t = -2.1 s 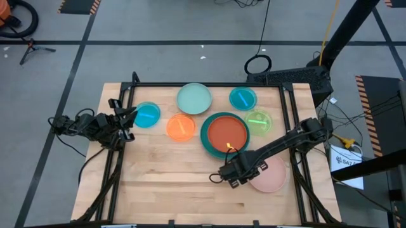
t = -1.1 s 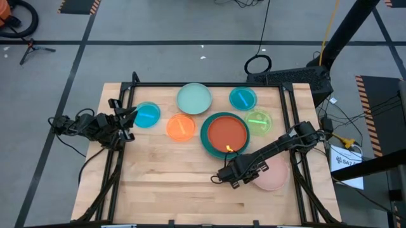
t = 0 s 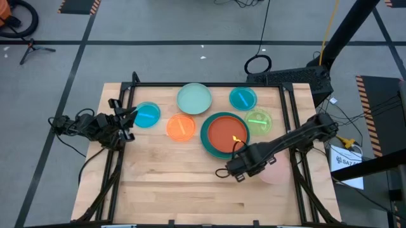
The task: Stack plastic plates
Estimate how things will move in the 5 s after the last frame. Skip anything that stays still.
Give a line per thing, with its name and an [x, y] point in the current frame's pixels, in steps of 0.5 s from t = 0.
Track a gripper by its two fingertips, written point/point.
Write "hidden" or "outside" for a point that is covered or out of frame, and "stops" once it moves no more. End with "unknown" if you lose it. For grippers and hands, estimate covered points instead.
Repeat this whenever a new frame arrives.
pink plate: [273, 165] [245, 136] [226, 130] [228, 132] stops
robot's left gripper: [136, 108]/[138, 112] [136, 108]/[138, 112] [136, 108]/[138, 112] [136, 108]/[138, 112] [137, 108]/[138, 112] [137, 109]/[139, 112] [142, 112]/[143, 115] [151, 119]/[151, 121] [159, 117]/[160, 119] [167, 120]/[168, 122] [178, 117]/[180, 119]
robot's right gripper: [254, 170]/[255, 170] [232, 151]/[232, 151] [222, 146]/[222, 146] [227, 148]/[227, 147] [225, 149]/[226, 145] [219, 142]/[220, 138] [226, 140]/[226, 137] [237, 124]/[238, 121] [237, 119]/[237, 119] [243, 117]/[243, 117] [241, 120]/[241, 120]

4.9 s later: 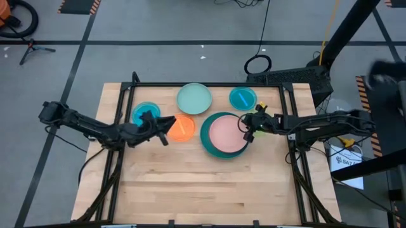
mint green plate: [194, 98] [194, 98] [194, 98] [194, 98] [194, 98] [194, 98] [195, 97] [204, 107] [214, 120] [221, 130] [224, 133]
robot's left gripper: [175, 117]/[177, 119] [184, 117]/[186, 119] [188, 115]/[190, 117] [195, 110]/[196, 113] [195, 108]/[196, 113] [194, 109]/[196, 116] [196, 111]/[196, 112] [203, 115]/[203, 116] [215, 139]/[215, 140] [218, 140]/[219, 142] [218, 140]/[219, 143]

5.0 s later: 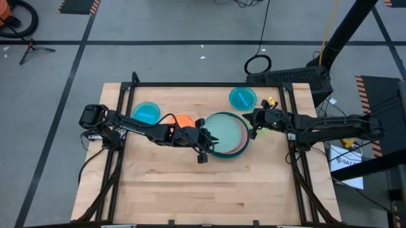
robot's left gripper: [218, 140]/[219, 143] [216, 140]/[216, 143] [218, 144]/[218, 147] [217, 144]/[217, 146] [203, 134]/[202, 137] [189, 125]/[188, 128] [171, 113]/[172, 116] [163, 114]/[164, 117] stops
robot's right gripper: [242, 114]/[242, 114] [243, 115]/[243, 115] [247, 114]/[247, 114] [245, 122]/[245, 122] [254, 126]/[254, 125] [247, 103]/[247, 103] [253, 94]/[253, 94] [254, 93]/[256, 92] [254, 94]/[259, 93] stops

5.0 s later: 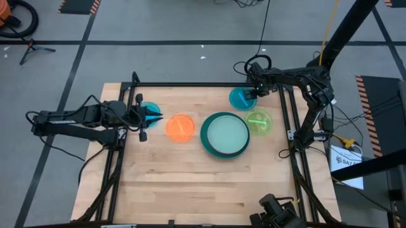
translucent blue plate: [243, 98] [240, 97] [239, 92] [228, 95] [226, 126] [226, 131] [226, 134] stops
robot's left gripper: [163, 114]/[163, 117] [163, 114]/[163, 117] [163, 114]/[163, 117] [163, 114]/[163, 117] [163, 114]/[163, 117] [164, 114]/[165, 117] [167, 118]/[168, 121] [174, 127]/[174, 129] [175, 124]/[177, 126] [175, 113]/[176, 114] [170, 113]/[175, 117]
robot's right gripper: [253, 97]/[257, 95] [251, 96]/[252, 96] [250, 86]/[250, 86] [242, 87]/[242, 87] [236, 114]/[236, 114] [237, 120]/[237, 120] [236, 117]/[239, 115] [231, 123]/[233, 121] [235, 137]/[236, 134] stops

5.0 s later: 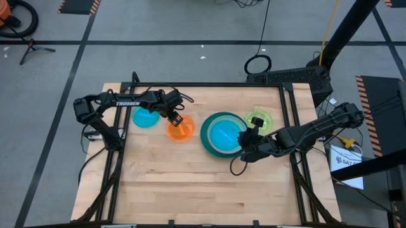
robot's left gripper: [170, 113]/[175, 117] [172, 114]/[176, 118] [172, 114]/[176, 118] [172, 114]/[176, 118] [172, 114]/[176, 118] [172, 113]/[176, 117] [172, 114]/[176, 118] [173, 115]/[177, 119] [174, 117]/[175, 118] [176, 121]/[176, 121] [180, 125]/[180, 125]

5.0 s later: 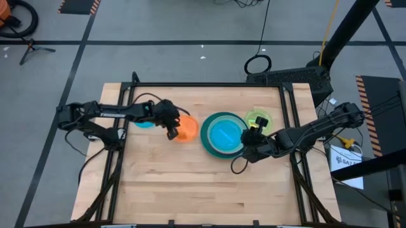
robot's left gripper: [180, 125]/[180, 125] [175, 117]/[176, 120] [175, 116]/[177, 121] [175, 117]/[177, 122] [176, 120]/[177, 122] [175, 121]/[175, 122] [173, 120]/[173, 121] [175, 112]/[175, 113] [182, 119]/[182, 121] [176, 129]/[176, 130] [167, 119]/[168, 121]
robot's right gripper: [241, 133]/[243, 130] [241, 133]/[242, 129] [241, 133]/[242, 129] [241, 133]/[242, 129] [241, 133]/[242, 129] [241, 133]/[242, 129] [241, 133]/[242, 129] [241, 133]/[242, 129] [241, 133]/[242, 129] [223, 133]/[224, 130] [202, 132]/[202, 132]

